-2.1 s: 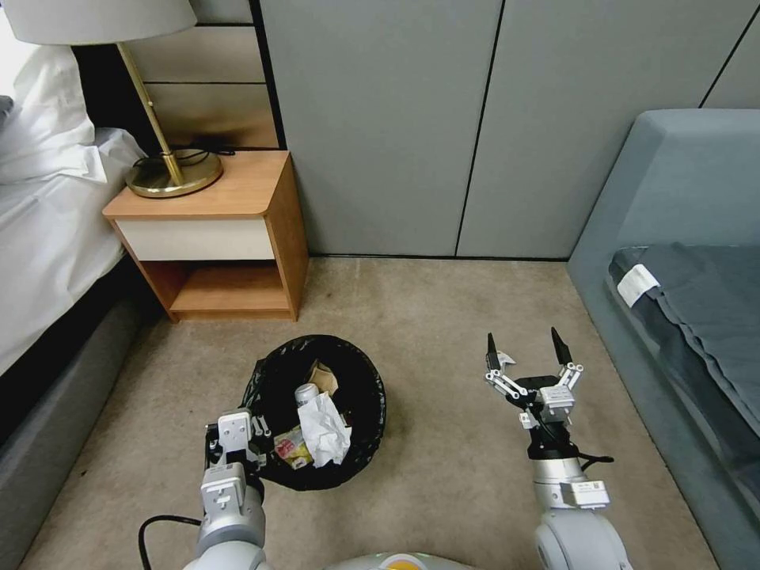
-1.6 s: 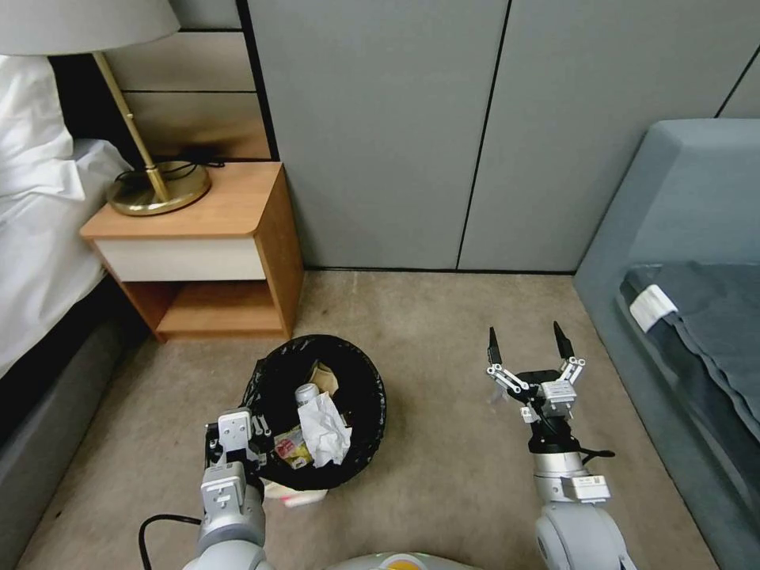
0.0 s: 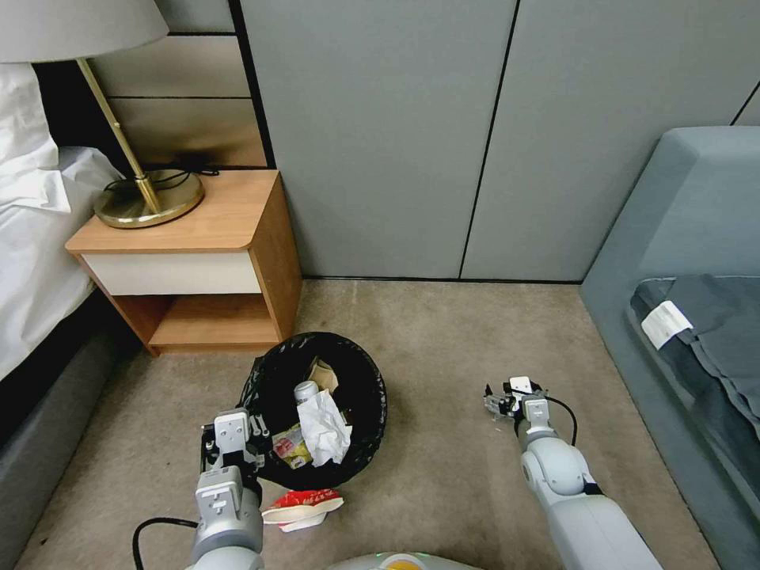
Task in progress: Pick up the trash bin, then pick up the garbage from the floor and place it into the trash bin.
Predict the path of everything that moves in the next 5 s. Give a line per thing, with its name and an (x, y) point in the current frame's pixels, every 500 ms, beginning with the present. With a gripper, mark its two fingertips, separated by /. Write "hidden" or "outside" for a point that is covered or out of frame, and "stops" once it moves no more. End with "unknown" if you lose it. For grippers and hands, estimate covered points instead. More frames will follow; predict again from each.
small white wrapper: (511, 404) (511, 404) (511, 404) (507, 402) (504, 399) (452, 365) (388, 323) (343, 329) (312, 368) (293, 391) hidden
robot's left gripper: (246, 395)/(247, 395) (248, 401)/(249, 401) (251, 402)/(252, 401) (251, 405)/(251, 405) (250, 403)/(251, 403) (251, 402)/(251, 402) (256, 405)/(257, 405) (260, 402)/(261, 402) (260, 397)/(261, 397) (255, 395)/(255, 395) (254, 391)/(254, 391)
robot's right gripper: (530, 382)/(488, 386) (530, 400)/(490, 402) (524, 417)/(484, 417) (515, 413)/(488, 414) (506, 411)/(502, 411) (502, 392)/(502, 392) (418, 295)/(417, 295) (287, 378)/(287, 379) (295, 395)/(295, 395) (305, 397)/(296, 409) (319, 387)/(286, 431)

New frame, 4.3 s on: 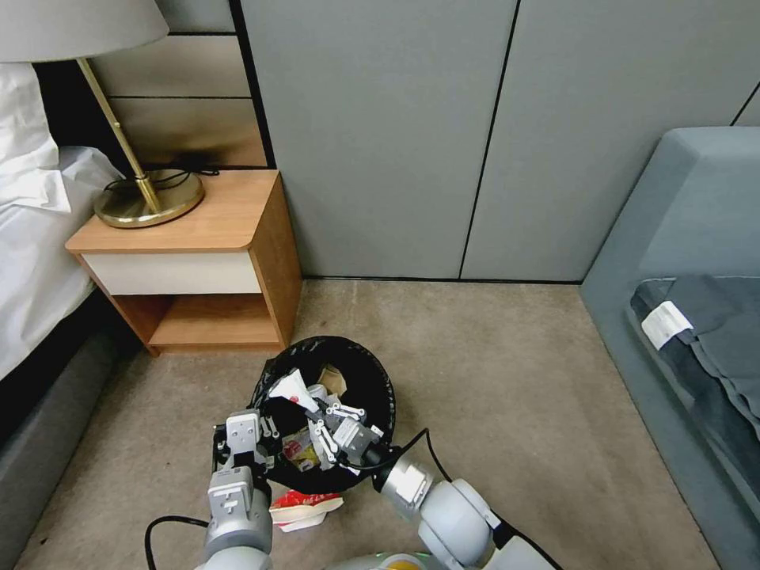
black trash bin: (322, 414) (319, 414) (317, 414) (315, 414) (313, 409) stops
crushed red and white paper bowl: (302, 508) (302, 508) (302, 508) (302, 508) (302, 508) (308, 506) (341, 496) (375, 485) (401, 486) (425, 489) (450, 492)
yellow snack wrapper: hidden hidden hidden hidden hidden hidden hidden (176, 565) (199, 555) (227, 542) (256, 530)
robot's left gripper: (256, 396)/(257, 396) (254, 392)/(254, 392) (253, 391)/(254, 391) (249, 397)/(250, 397) (244, 394)/(245, 393) stops
robot's right gripper: (302, 397)/(299, 401) (314, 391)/(290, 423) (323, 379)/(283, 433) (372, 294)/(314, 335) (490, 280)/(425, 300) (507, 297)/(443, 315) (509, 296)/(446, 314) (509, 292)/(445, 311) (500, 296)/(438, 317) (459, 331)/(410, 367) (446, 403)/(416, 451)

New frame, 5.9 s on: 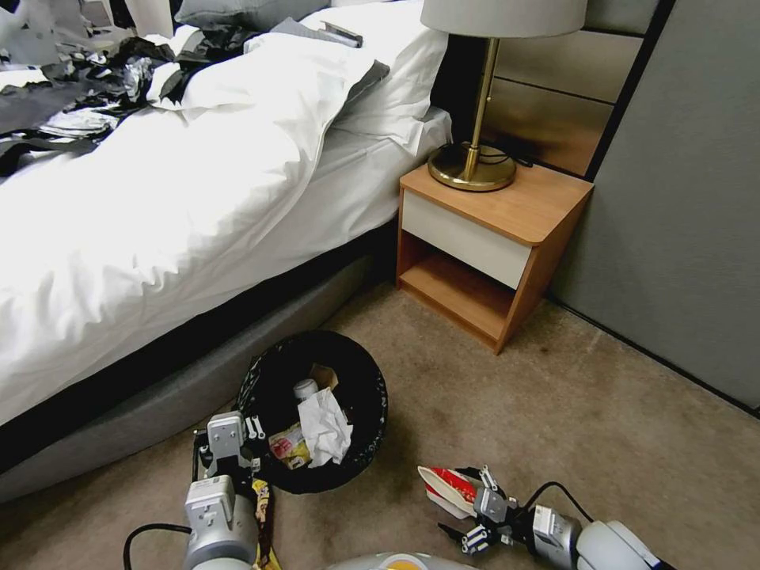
crushed red and white paper bowl: (455, 493) (455, 493) (455, 493) (452, 482) (449, 447) (423, 367) (362, 351) (340, 367) (344, 403) (346, 416) (345, 422)
robot's left gripper: (243, 395)/(244, 395) (243, 395)/(243, 395) (242, 394)/(243, 394) (242, 395)/(243, 395) (241, 394)/(242, 394) (242, 396)/(242, 396) (252, 400)/(253, 400) (254, 401)/(254, 401) (254, 395)/(255, 395) (257, 392)/(257, 392) (260, 397)/(260, 397)
robot's right gripper: (457, 471)/(441, 525) (465, 472)/(448, 521) (458, 477)/(447, 508) (452, 486)/(451, 490) (453, 451)/(453, 452) (454, 303)/(454, 303) (365, 322)/(365, 323) (344, 362)/(343, 362) (344, 387)/(337, 398) (359, 377)/(332, 419) (379, 306)/(336, 361)

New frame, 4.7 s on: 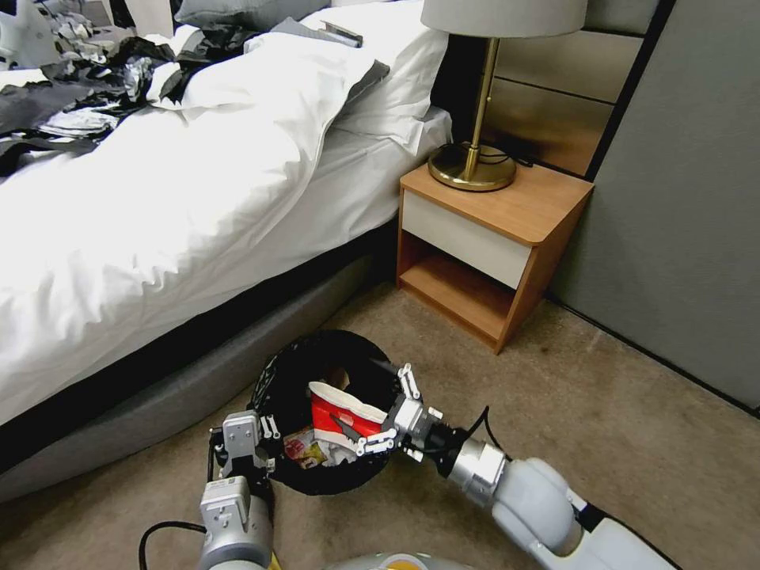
black trash bin: (325, 412) (323, 419) (319, 417) (319, 415) (317, 417) (313, 417) stops
crushed red and white paper bowl: (347, 418) (344, 425) (340, 423) (341, 421) (339, 423) (336, 423) stops
yellow snack wrapper: (261, 527) (261, 527) (262, 528) (270, 528) (300, 520) (349, 501) (398, 482) (427, 483) (452, 488) (462, 490) (462, 490)
robot's left gripper: (258, 393)/(259, 393) (256, 400)/(256, 400) (251, 399)/(252, 399) (250, 397)/(251, 397) (249, 399)/(250, 399) (248, 399)/(249, 399) (242, 400)/(242, 400) (238, 402)/(239, 401) (238, 402)/(239, 402) (239, 400)/(239, 400) (243, 399)/(244, 398)
robot's right gripper: (368, 361)/(333, 416) (415, 265)/(356, 308) (488, 298)/(425, 320) (498, 292)/(435, 309) (496, 290)/(433, 308) (495, 289)/(432, 308) (494, 288)/(431, 309) (497, 289)/(434, 310) (499, 287)/(436, 309) (504, 335)/(446, 348) (511, 397)/(459, 407)

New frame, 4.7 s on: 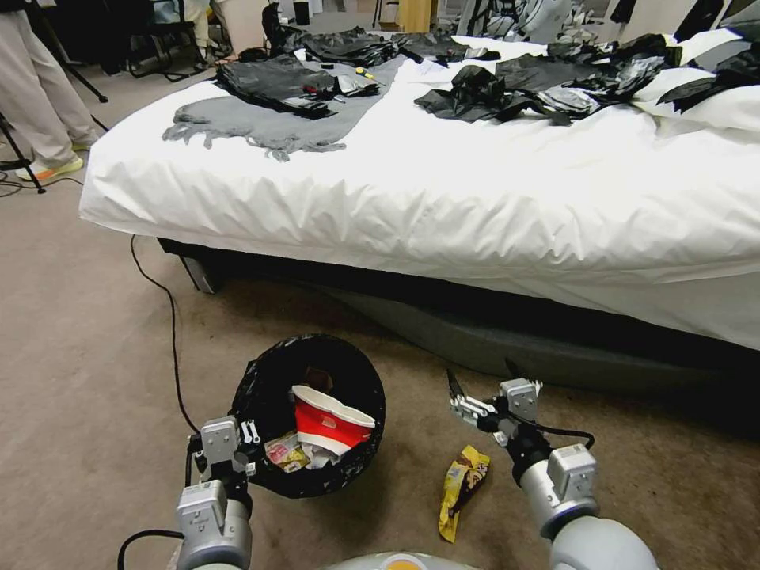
black trash bin: (309, 416) (312, 416) (310, 417) (311, 418) (312, 418) (312, 419) (312, 419) (312, 419) (312, 418) (315, 420) (322, 423)
crushed red and white paper bowl: (331, 420) (334, 420) (333, 421) (333, 423) (334, 424) (334, 425) (334, 425) (334, 424) (334, 423) (337, 425) (345, 428)
yellow snack wrapper: (462, 490) (462, 490) (462, 490) (462, 490) (462, 491) (463, 492) (465, 492) (477, 495) (479, 485) (451, 389) (394, 343)
robot's left gripper: (241, 399)/(241, 399) (243, 399)/(244, 399) (242, 402)/(242, 402) (242, 402)/(243, 402) (244, 405)/(244, 404) (244, 404)/(245, 404) (244, 403)/(244, 403) (244, 403)/(245, 403) (244, 403)/(244, 403) (249, 403)/(249, 403) (264, 405)/(264, 404)
robot's right gripper: (507, 370)/(452, 379) (503, 432)/(454, 442) (492, 468)/(446, 480) (495, 478)/(450, 488) (489, 470)/(446, 476) (484, 478)/(441, 481) (484, 474)/(447, 479) (474, 467)/(459, 469) (468, 464)/(468, 464) (451, 365)/(450, 365) (363, 293)/(363, 294)

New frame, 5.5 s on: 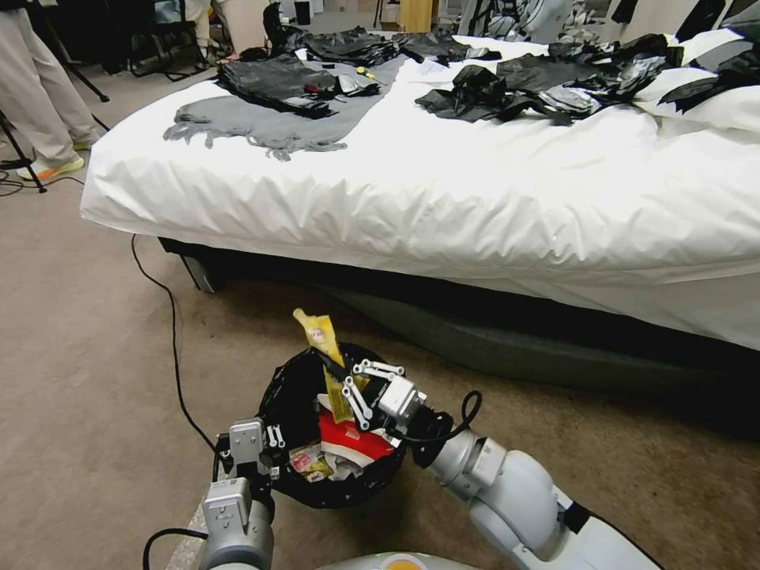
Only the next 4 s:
black trash bin: (331, 425) (334, 425) (335, 424) (335, 423) (330, 425) (324, 424) (325, 416) (322, 413) (320, 408)
crushed red and white paper bowl: (355, 430) (356, 429) (356, 427) (355, 426) (352, 430) (347, 428) (349, 420) (346, 418) (344, 413)
yellow snack wrapper: (331, 366) (330, 412) (324, 423) (318, 426) (312, 430) (307, 428) (307, 420) (303, 418) (301, 413)
robot's left gripper: (266, 404)/(267, 404) (267, 404)/(268, 404) (267, 402)/(267, 401) (267, 402)/(268, 402) (262, 406)/(262, 406) (257, 403)/(258, 403) (258, 400)/(259, 400) (251, 394)/(252, 394) (249, 389)/(250, 389)
robot's right gripper: (318, 349)/(318, 349) (317, 399)/(317, 399) (328, 411)/(313, 432) (346, 394)/(309, 446) (394, 294)/(332, 339) (470, 303)/(401, 329) (485, 312)/(418, 332) (495, 314)/(429, 330) (487, 324)/(421, 342)

